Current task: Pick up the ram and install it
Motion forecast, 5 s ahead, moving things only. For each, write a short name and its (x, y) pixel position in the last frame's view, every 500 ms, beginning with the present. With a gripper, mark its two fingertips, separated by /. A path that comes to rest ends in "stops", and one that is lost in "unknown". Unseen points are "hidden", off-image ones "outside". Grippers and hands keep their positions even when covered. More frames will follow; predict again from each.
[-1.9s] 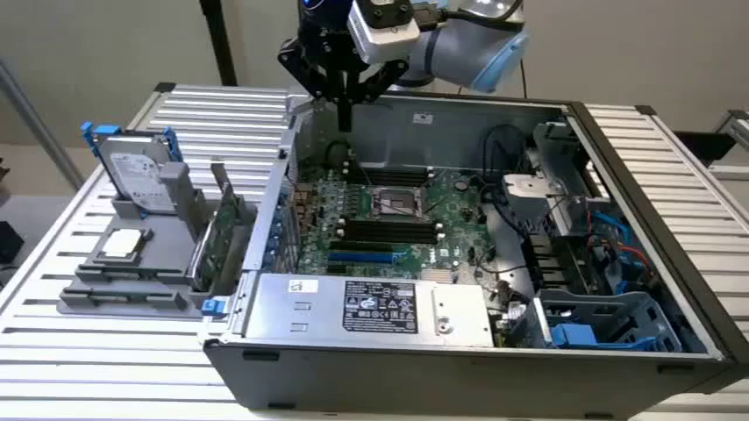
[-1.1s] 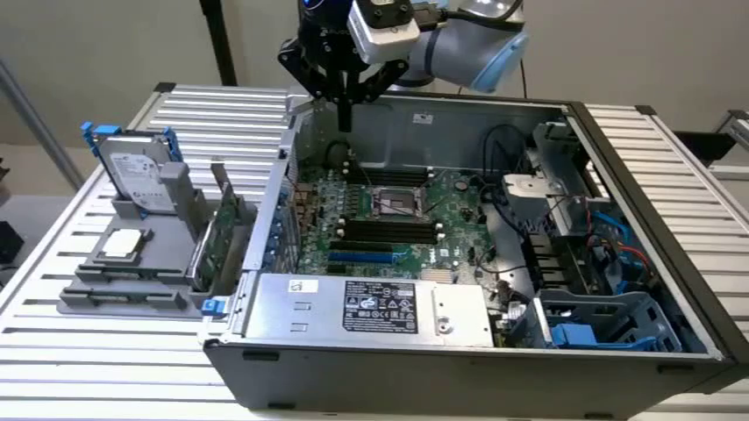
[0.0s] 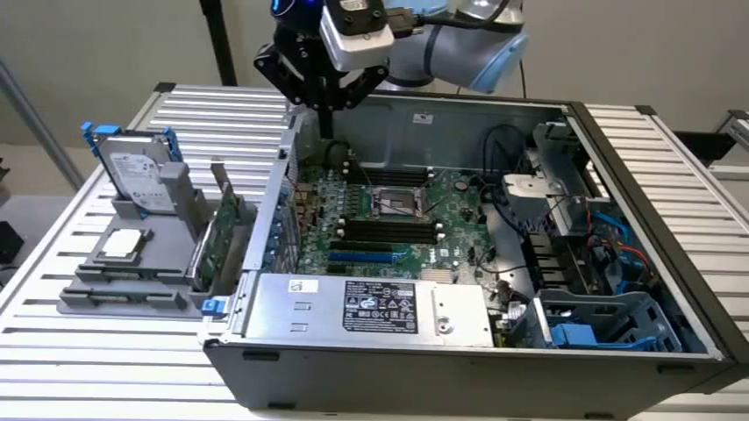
gripper: (331, 130)/(331, 130) (311, 135)/(311, 135) (290, 139)/(290, 139) (267, 143)/(267, 143) (245, 146)/(245, 146) (222, 149)/(222, 149) (200, 152)/(200, 152) (178, 155)/(178, 155) (157, 158)/(157, 158) (135, 162)/(135, 162) (114, 165)/(114, 165)

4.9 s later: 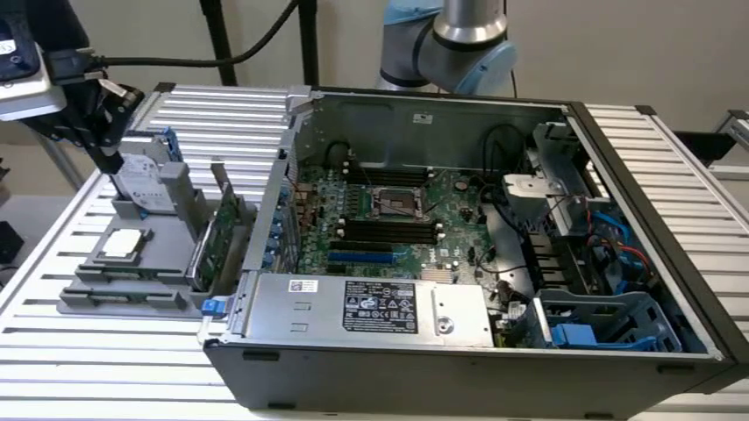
gripper: (118, 165)/(118, 165) (97, 169)/(97, 169) (85, 176)/(85, 176) (82, 182)/(82, 182) (82, 182)/(82, 182) (82, 182)/(82, 182) (82, 182)/(82, 182) (82, 184)/(82, 184) (83, 186)/(83, 186) stops

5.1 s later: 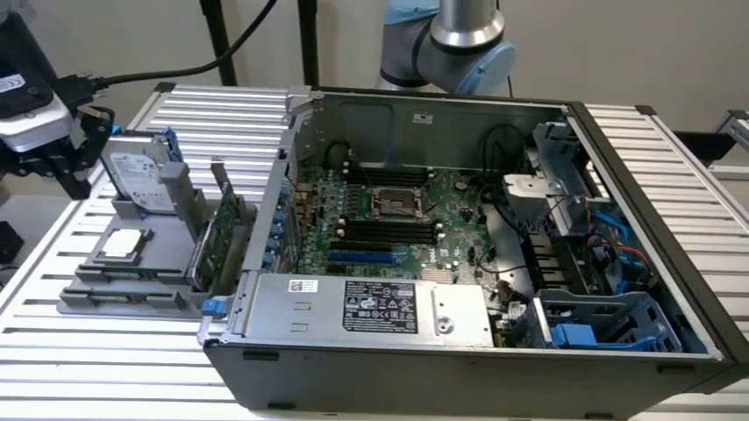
gripper: (83, 190)/(83, 190) (82, 192)/(82, 192) (81, 194)/(81, 194) (80, 196)/(80, 196) (79, 198)/(79, 198) (78, 200)/(78, 200) (77, 202)/(77, 202) (77, 205)/(77, 205) (78, 209)/(78, 209) (79, 212)/(79, 212) (83, 215)/(83, 215)

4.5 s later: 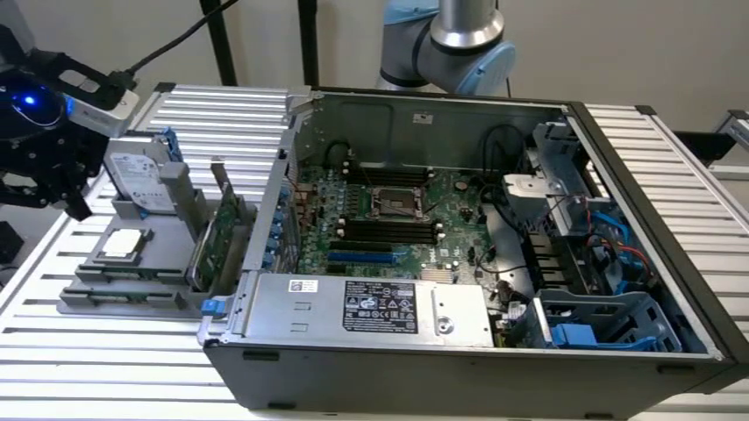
gripper: (79, 212)/(79, 212) (83, 215)/(83, 215) (88, 218)/(88, 218) (91, 221)/(91, 221) (93, 226)/(93, 226) (94, 233)/(94, 233) (95, 240)/(95, 240) (112, 213)/(67, 274) (113, 221)/(69, 283) (115, 227)/(73, 289) (118, 232)/(77, 294)

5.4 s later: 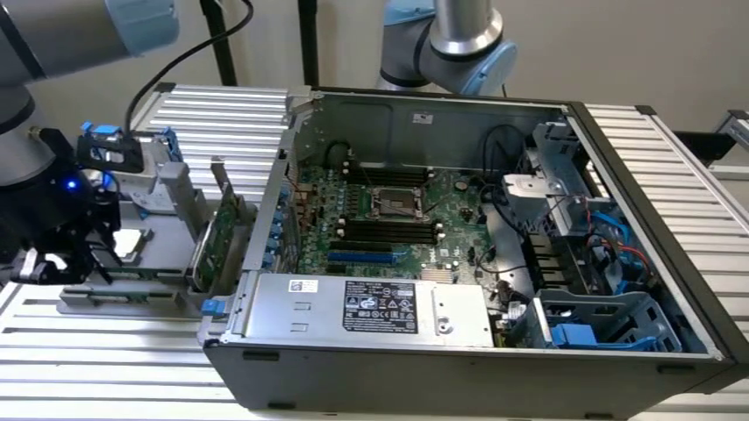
gripper: (120, 237)/(81, 298) (122, 242)/(85, 303) (125, 246)/(89, 308) (127, 251)/(93, 312) (129, 255)/(98, 316) (132, 259)/(101, 320) (133, 261)/(104, 322) (133, 260)/(104, 320) (134, 260)/(105, 320) (124, 294)/(124, 294) (123, 294)/(123, 294)

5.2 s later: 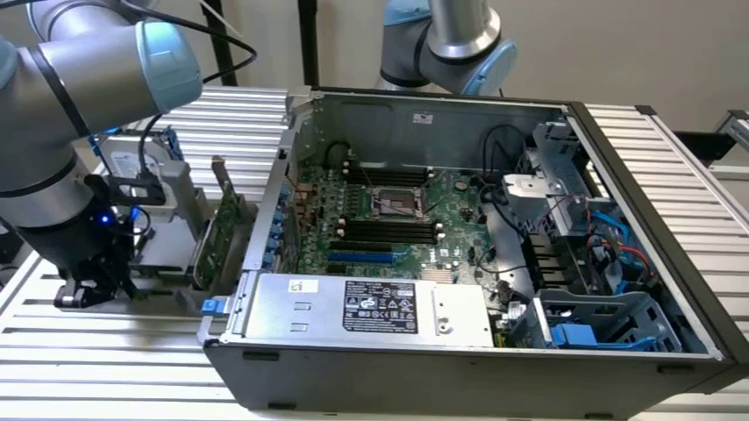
green RAM stick: (123, 294) (122, 295) (121, 297) (119, 298) (120, 298) (120, 297) (119, 294) (115, 287) (111, 278) (106, 268) (101, 257)
gripper: (123, 294)/(123, 294) (122, 295)/(122, 295) (119, 297)/(119, 297) (118, 298)/(118, 298) (119, 298)/(119, 298) (120, 298)/(120, 298) (119, 295)/(119, 295) (115, 289)/(115, 289) (108, 279)/(108, 279) (101, 268)/(101, 268) (97, 257)/(97, 257)

